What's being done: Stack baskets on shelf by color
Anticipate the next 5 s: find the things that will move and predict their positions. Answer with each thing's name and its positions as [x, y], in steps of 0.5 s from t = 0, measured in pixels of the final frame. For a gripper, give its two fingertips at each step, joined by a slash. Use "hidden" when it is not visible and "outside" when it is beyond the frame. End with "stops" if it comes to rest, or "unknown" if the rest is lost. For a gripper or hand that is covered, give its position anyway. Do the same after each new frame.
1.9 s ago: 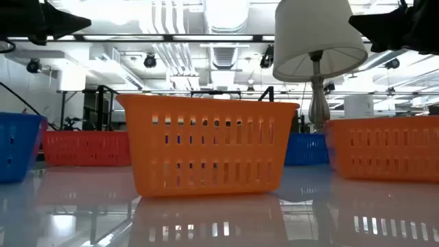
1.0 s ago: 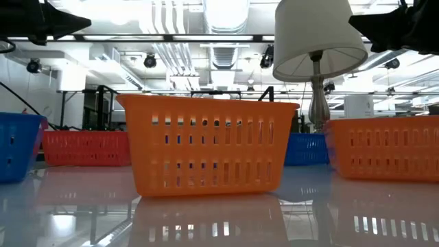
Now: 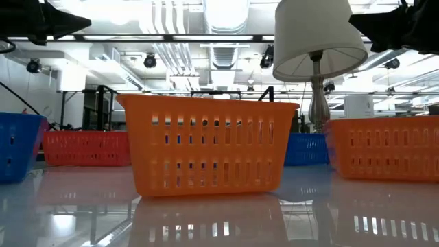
blue plastic basket: [198, 150] [198, 150] [198, 150] [198, 150] [198, 150] [198, 150] [198, 150] [198, 150] [198, 150] [198, 150] [200, 116]
robot's left gripper: [92, 21]/[92, 21] [92, 21]/[92, 21] outside outside outside outside outside outside outside outside outside
robot's right gripper: [344, 29]/[344, 29] [344, 27]/[344, 27] [323, 19]/[323, 20] outside outside outside outside [225, 28]/[225, 29] [240, 91]/[227, 92] [254, 141]/[241, 140] [236, 110]/[236, 110]

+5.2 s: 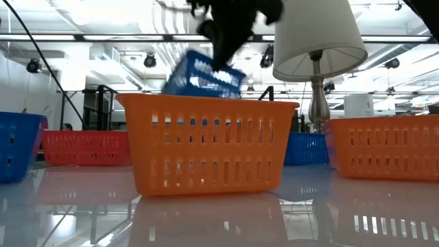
blue plastic basket: [203, 82] [189, 104] [190, 129] [190, 129] [182, 129] [170, 129] [157, 129] [149, 129] [143, 129] stops
robot's right gripper: [211, 70]/[211, 70] [174, 101]/[174, 101] [172, 113]/[174, 112] [202, 82]/[203, 82] [206, 120]/[206, 120] [186, 120]/[186, 120] [178, 123]/[178, 123] [170, 120]/[170, 120] [178, 105]/[178, 105] [196, 18]/[196, 18] outside

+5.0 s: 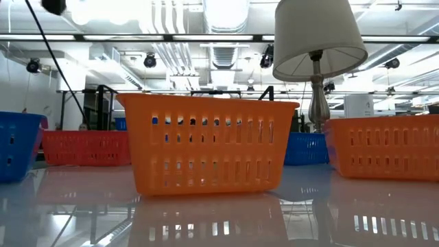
red plastic basket: [92, 148] [92, 148] [92, 148] [92, 148] [92, 148] [93, 148] [137, 85] [155, 101] [173, 117] [189, 130] [194, 129]
robot's left gripper: outside outside [182, 54]/[182, 53] [145, 93]/[146, 92] [135, 125]/[148, 124] [136, 137]/[140, 137] [159, 48]/[159, 48] [202, 35]/[202, 35] [194, 91]/[194, 91] [181, 113]/[181, 113] [187, 113]/[187, 113]
robot's right gripper: outside outside outside outside outside outside outside outside [321, 5]/[321, 5] [313, 18]/[313, 18] [312, 19]/[312, 19]

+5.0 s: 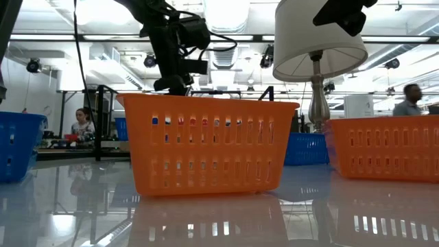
robot's left gripper: [187, 113]/[187, 113] [187, 115]/[186, 115] [190, 100]/[190, 100] [209, 84]/[211, 83] [208, 105]/[208, 105] [212, 112]/[212, 112] [217, 82]/[217, 82] [198, 104]/[198, 104] [189, 119]/[189, 119] [183, 121]/[183, 121] [193, 88]/[193, 88]

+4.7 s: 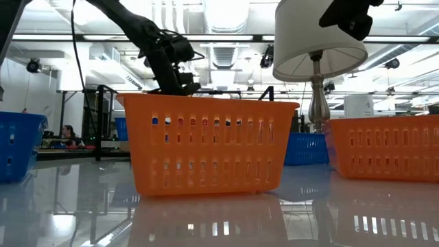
orange plastic basket: [207, 145] [207, 145] [207, 145] [207, 145] [207, 145] [207, 145] [207, 141] [204, 92] [204, 43] [227, 78] [241, 108]
robot's left gripper: [185, 116]/[185, 116] [197, 67]/[197, 67] [191, 25]/[191, 25] outside outside outside outside outside outside outside outside
robot's right gripper: [319, 20]/[319, 20] [318, 19]/[318, 19] outside outside outside/[245, 11] [260, 70]/[244, 90] [211, 150]/[208, 153] [190, 42]/[190, 42] [188, 40]/[188, 40] [227, 85]/[227, 85] [237, 106]/[237, 106]

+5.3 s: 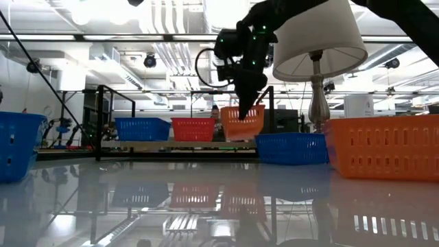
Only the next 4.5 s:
orange plastic basket: [242, 122] [247, 130] stops
blue plastic basket: [295, 148] [295, 148] [295, 148] [295, 148] [295, 148] [294, 148] [252, 105] [191, 39] [172, 44] [160, 71]
robot's right gripper: [239, 121]/[239, 121] [243, 128]/[242, 128] [239, 112]/[238, 112] [201, 52]/[205, 58] [259, 110]/[272, 113] [269, 153]/[278, 153] [242, 118]/[242, 118] [185, 18]/[185, 18] [166, 9]/[166, 9] [153, 58]/[153, 58]

